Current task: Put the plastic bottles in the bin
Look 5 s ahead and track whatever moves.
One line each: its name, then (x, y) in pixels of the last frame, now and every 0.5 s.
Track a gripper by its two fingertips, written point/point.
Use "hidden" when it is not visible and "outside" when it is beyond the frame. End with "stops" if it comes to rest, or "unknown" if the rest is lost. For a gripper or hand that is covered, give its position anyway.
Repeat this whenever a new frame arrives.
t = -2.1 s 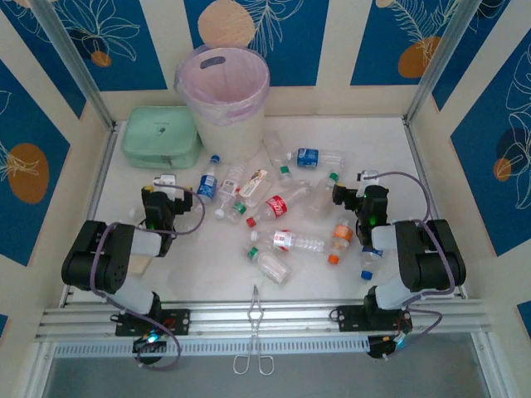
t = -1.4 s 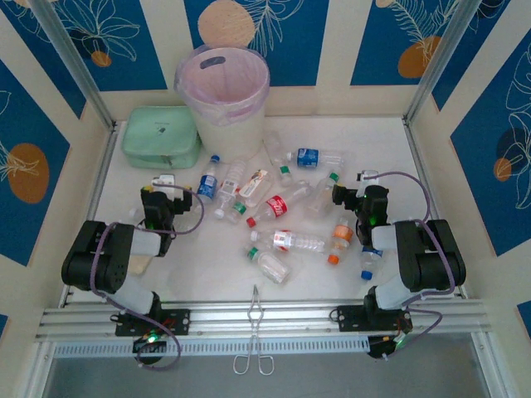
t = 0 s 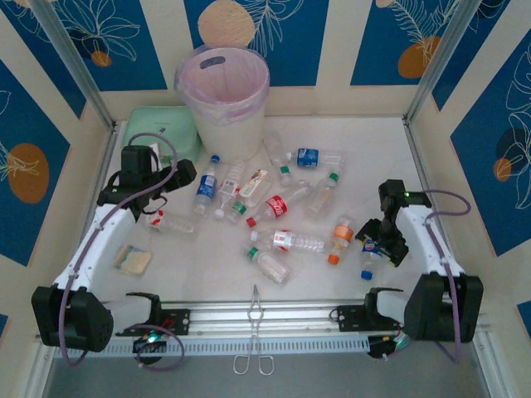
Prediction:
small blue-cap bottle: (371, 256) (369, 247) (337, 215) (292, 184) (283, 180) (274, 175) (272, 167) (241, 90) (216, 73) (214, 83) hidden
robot's left gripper: (163, 176)/(189, 166) (168, 175)/(190, 163) (184, 172)/(203, 160) (255, 181)/(262, 178) (265, 179)/(272, 176) (267, 178)/(273, 175) (269, 168)/(274, 166) (234, 95)/(242, 93) (209, 79)/(219, 78) (209, 92)/(220, 94) (208, 95)/(232, 99)
robot's right gripper: (371, 245)/(394, 261) (369, 245)/(384, 256) (351, 203)/(360, 211) (290, 171)/(295, 175) (276, 171)/(280, 175) (276, 168)/(279, 172) (279, 164)/(290, 174) (326, 176)/(343, 191) (337, 215)/(358, 230) (341, 216)/(363, 232) (341, 224)/(365, 243)

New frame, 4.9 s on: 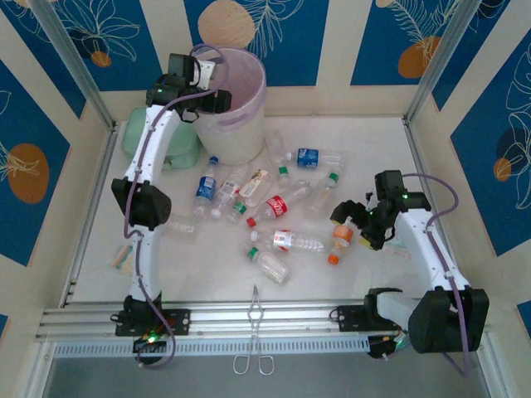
orange-label bottle: (341, 238) (341, 238) (345, 240) (324, 201) (303, 181) (281, 176) (260, 170) (245, 115) (228, 73) (224, 77) (228, 100)
robot's left gripper: (207, 95)/(230, 99) (206, 81)/(233, 86) (194, 63)/(224, 71) (191, 132)/(217, 136) (225, 159)/(240, 158) (250, 155)/(261, 154) (254, 154)/(261, 153) (243, 110)/(254, 110) (203, 57)/(215, 54) (217, 62)/(228, 59) (223, 89)/(235, 88)
robot's right gripper: (340, 222)/(365, 241) (337, 234)/(360, 252) (338, 241)/(355, 254) (334, 206)/(345, 214) (286, 160)/(295, 166) (259, 176)/(267, 180) (256, 177)/(265, 180) (274, 165)/(293, 176) (317, 183)/(336, 199) (332, 187)/(351, 205) (336, 199)/(356, 218)

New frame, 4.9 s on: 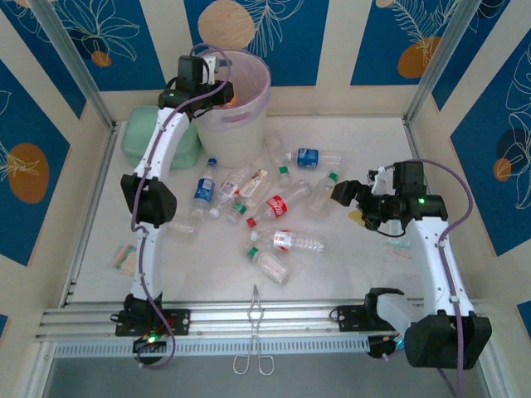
red-and-white-label bottle: (290, 241) (290, 241) (290, 241) (287, 239) (286, 238) (284, 227) (279, 209) (274, 203) (268, 198) stops
robot's left gripper: (223, 88)/(233, 87) (218, 90)/(244, 88) (193, 56)/(225, 59) (212, 138)/(240, 150) (228, 169)/(253, 179) (229, 168)/(254, 179) (242, 152)/(263, 168) (256, 173)/(269, 188) (261, 175)/(275, 188) (258, 177)/(275, 190) (266, 180)/(275, 187)
robot's right gripper: (335, 196)/(355, 214) (338, 227)/(356, 253) (322, 247)/(333, 276) (311, 224)/(320, 253) (308, 223)/(316, 246) (307, 214)/(314, 231) (304, 184)/(314, 197) (279, 162)/(291, 169) stops

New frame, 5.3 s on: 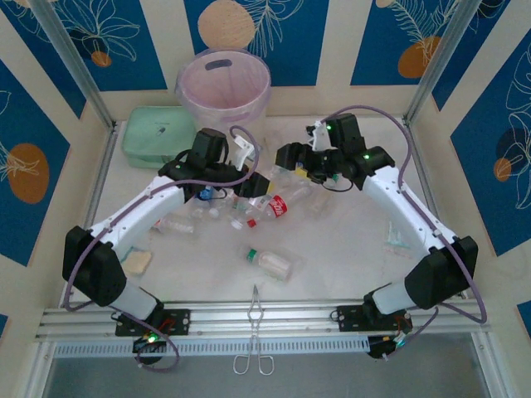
red-and-white-label bottle: (266, 193) (242, 129) (217, 70) (212, 61) (213, 60) (216, 59) (215, 86) (213, 108) hidden hidden hidden
square bottle with green neck band: (323, 195) (323, 195) (323, 195) (323, 195) (323, 195) (323, 195) (324, 195) (328, 196) (331, 195) stops
white bin with pink liner: (226, 107) (226, 107) (227, 105) (228, 102) (228, 102) (228, 102) (226, 113) (222, 125) stops
blue-label bottle with blue cap: (204, 190) (204, 190) (204, 190) (204, 190) (204, 190) (204, 190) (198, 197) (189, 202) stops
red-cap cola bottle: (280, 203) (280, 203) (280, 203) (280, 203) (280, 203) (280, 203) (281, 204) (288, 210) (291, 213) stops
robot's left gripper: (265, 177)/(274, 184) (248, 116)/(259, 120) (203, 58)/(216, 57) (206, 51)/(219, 50) (200, 41)/(212, 39) (206, 37)/(218, 35) (211, 79)/(222, 79) (208, 105)/(219, 107) (202, 111)/(229, 117) (186, 83)/(217, 90) (165, 133)/(198, 139)
robot's right gripper: (279, 158)/(299, 169) (318, 160)/(340, 177) (337, 185)/(362, 202) (342, 194)/(368, 211) (341, 196)/(366, 213) (349, 198)/(375, 215) (346, 197)/(370, 216) (346, 197)/(368, 217) (347, 201)/(370, 222) (353, 203)/(376, 218) (344, 198)/(375, 195)

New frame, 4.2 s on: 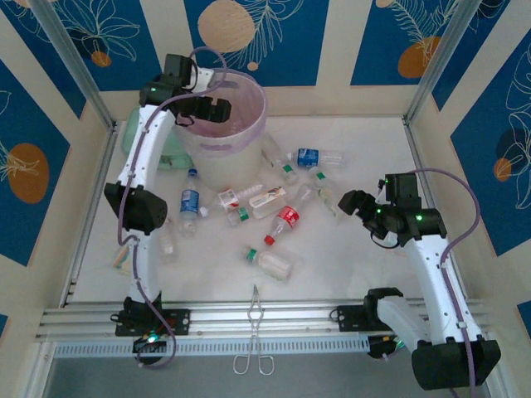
square bottle with green neck band: (332, 194) (333, 193) (335, 193) (336, 192) (334, 191) (331, 188) (300, 184) (268, 186) (253, 185) (230, 143) (218, 105)
robot's left gripper: (199, 104)/(227, 110) (169, 77)/(204, 85) (171, 171)/(201, 174) (175, 174)/(204, 174) (178, 172)/(206, 172) (178, 162)/(205, 159) (206, 146)/(224, 138) (245, 145)/(262, 139) (248, 144)/(256, 140) (225, 102)/(233, 98) (198, 47)/(209, 42)
robot's right gripper: (350, 203)/(371, 221) (353, 198)/(382, 211) (337, 193)/(364, 183) (335, 194)/(356, 182) (337, 205)/(354, 197) (340, 198)/(354, 194) (307, 196)/(319, 193) (273, 200)/(282, 195) (261, 197)/(271, 192) (270, 184)/(296, 171) (305, 190)/(334, 181)

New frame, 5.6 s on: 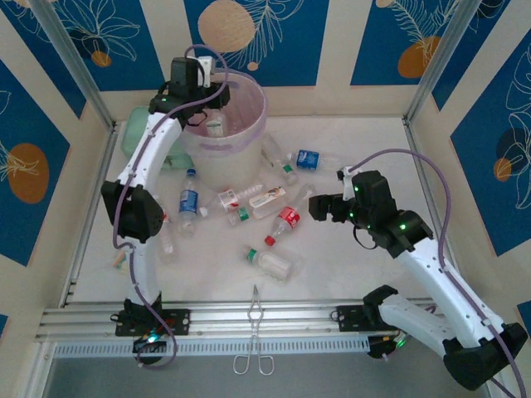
square bottle with green neck band: (216, 116) (240, 129) (240, 129) (240, 129) (240, 129) (240, 129) (240, 129) hidden hidden hidden hidden
blue-label bottle with white cap: (318, 162) (318, 162) (318, 162) (318, 162) (318, 162) (324, 167) (359, 156) (328, 165) (301, 167) (289, 142) (280, 121)
robot's left gripper: (217, 89)/(228, 88) (214, 96)/(240, 98) (190, 77)/(223, 83) (185, 147)/(217, 155) (194, 169)/(223, 172) (194, 168)/(222, 170) (216, 156)/(241, 159) (280, 167)/(298, 176) (297, 172)/(312, 179) (298, 170)/(307, 174) (264, 103)/(274, 106)
robot's right gripper: (319, 196)/(351, 195) (337, 194)/(364, 208) (350, 185)/(361, 214) (343, 156)/(347, 184) (336, 152)/(338, 177) (344, 160)/(345, 175) (379, 140)/(386, 153) (315, 150)/(325, 152) (300, 149)/(308, 150) (299, 150)/(318, 153) (332, 161)/(353, 172)

